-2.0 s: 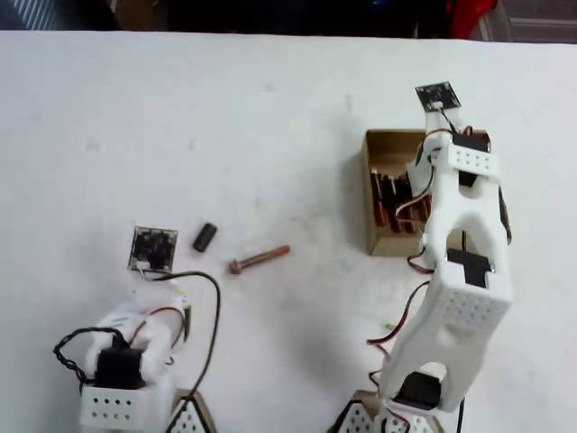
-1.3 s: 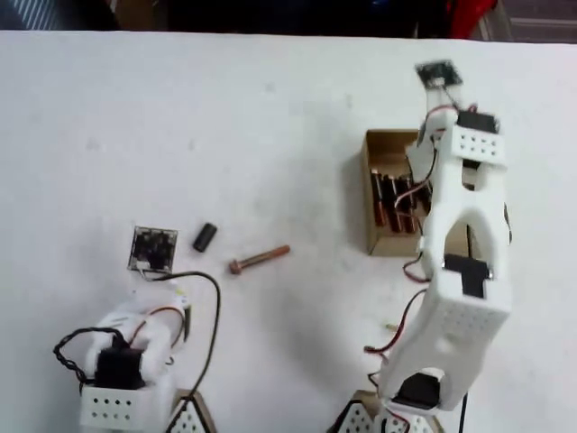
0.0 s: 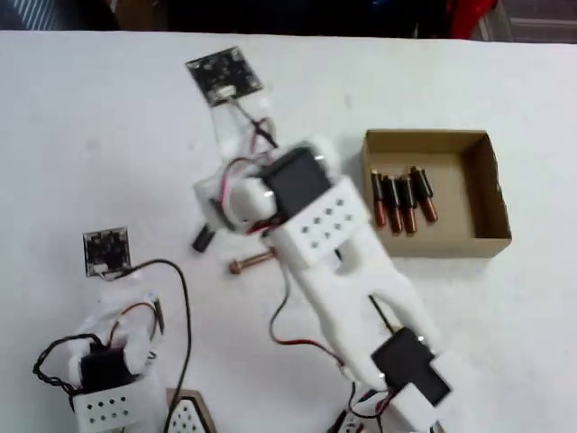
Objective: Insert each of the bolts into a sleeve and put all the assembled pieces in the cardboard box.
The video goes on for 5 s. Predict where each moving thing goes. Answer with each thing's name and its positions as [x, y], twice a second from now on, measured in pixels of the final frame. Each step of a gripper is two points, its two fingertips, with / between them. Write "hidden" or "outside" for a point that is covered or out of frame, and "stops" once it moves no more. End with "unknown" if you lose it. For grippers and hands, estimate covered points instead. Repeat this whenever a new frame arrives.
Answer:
black sleeve: [205, 237] [205, 237] [205, 237] [205, 237] [205, 237] [218, 223] [231, 208] [243, 193] [285, 207] [327, 221] [329, 223]
right gripper: [219, 226]/[242, 216] [206, 228]/[230, 226] [194, 229]/[220, 236] [193, 230]/[218, 240] [196, 232]/[215, 242] [210, 217]/[227, 226] [224, 202]/[239, 211] [238, 188]/[252, 196] [279, 206]/[293, 207] [321, 225]/[335, 218] [320, 226]/[339, 218]

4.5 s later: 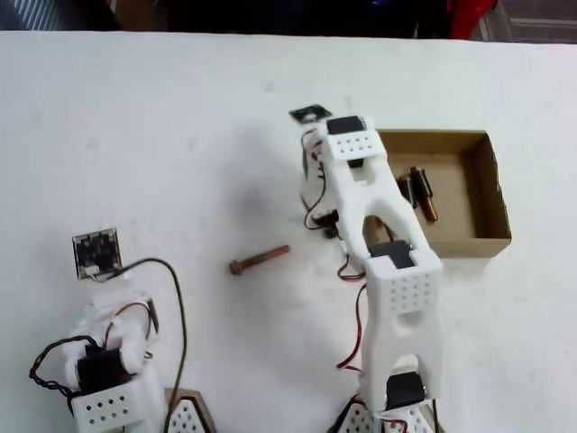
right gripper: [321, 225]/[335, 218] [320, 226]/[339, 218] [321, 200]/[343, 189] [330, 210]/[353, 196] [332, 228]/[354, 214] [325, 229]/[346, 216] [319, 230]/[338, 217] [323, 219]/[340, 207] [326, 208]/[342, 197] [330, 197]/[343, 187] [337, 218]/[351, 208]

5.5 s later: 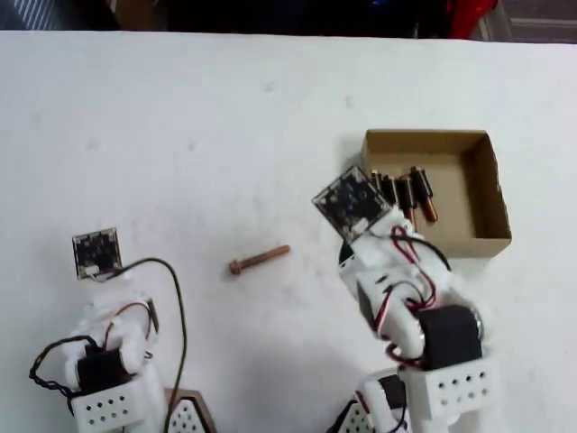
black sleeve: hidden hidden hidden [326, 243] [324, 250] [323, 250] [323, 250] [323, 252] [326, 251] [351, 238] [366, 232]
left gripper: [124, 295]/[135, 293] [124, 295]/[135, 293] [125, 295]/[135, 293] [124, 293]/[135, 291] [114, 285]/[125, 283] [101, 260]/[113, 258] [104, 231]/[117, 230] [146, 240]/[159, 242] [160, 238]/[172, 247] [198, 243]/[213, 263] [232, 248]/[246, 281]
right gripper: [344, 238]/[359, 227] [328, 246]/[343, 235] [314, 251]/[330, 241] [318, 248]/[335, 237] [315, 255]/[333, 244] [315, 255]/[332, 244] [315, 256]/[332, 245] [315, 257]/[332, 246] [318, 256]/[335, 246] [341, 242]/[360, 234] [356, 236]/[375, 229]

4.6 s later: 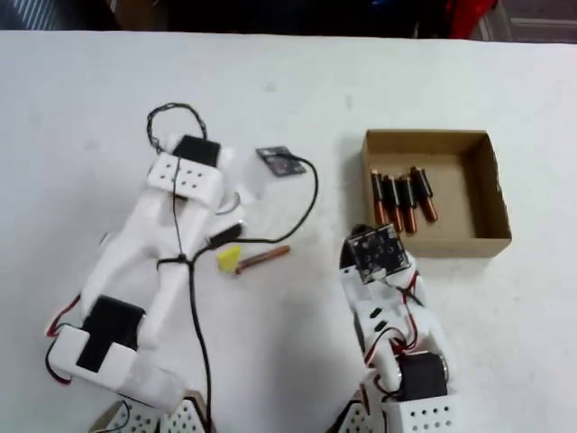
left gripper: [210, 245]/[226, 268] [239, 249]/[253, 286] [245, 256]/[262, 301] [242, 252]/[256, 290] [239, 247]/[247, 272] [236, 248]/[244, 272] [233, 248]/[243, 275] [236, 249]/[246, 275] [240, 249]/[249, 274] [244, 250]/[252, 271] [247, 250]/[250, 263]

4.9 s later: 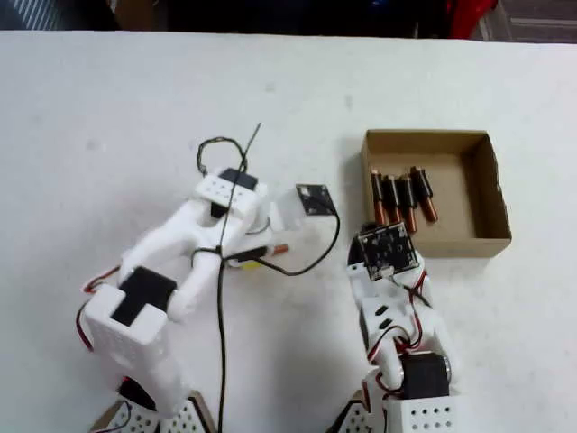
copper-coloured bolt: [258, 255] [248, 248] [242, 226] [229, 222] [222, 227] [215, 226] stops
left gripper: [248, 252]/[252, 264] [241, 244]/[244, 256] [230, 222]/[232, 234] [216, 217]/[216, 229] [208, 217]/[204, 234] [199, 215]/[196, 240] [206, 198]/[204, 226] [206, 177]/[227, 195] [177, 228]/[209, 237] [178, 243]/[211, 235] [184, 241]/[215, 227]

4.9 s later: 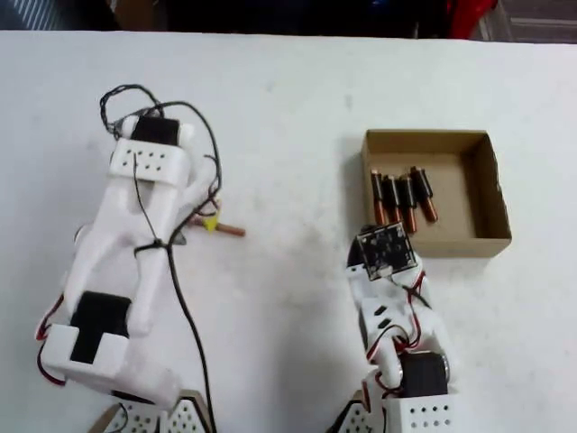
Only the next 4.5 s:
left gripper: [180, 241]/[212, 227] [198, 241]/[226, 227] [202, 242]/[229, 228] [201, 242]/[223, 226] [200, 238]/[220, 220] [200, 236]/[219, 218] [200, 235]/[217, 218] [200, 235]/[215, 217] stops

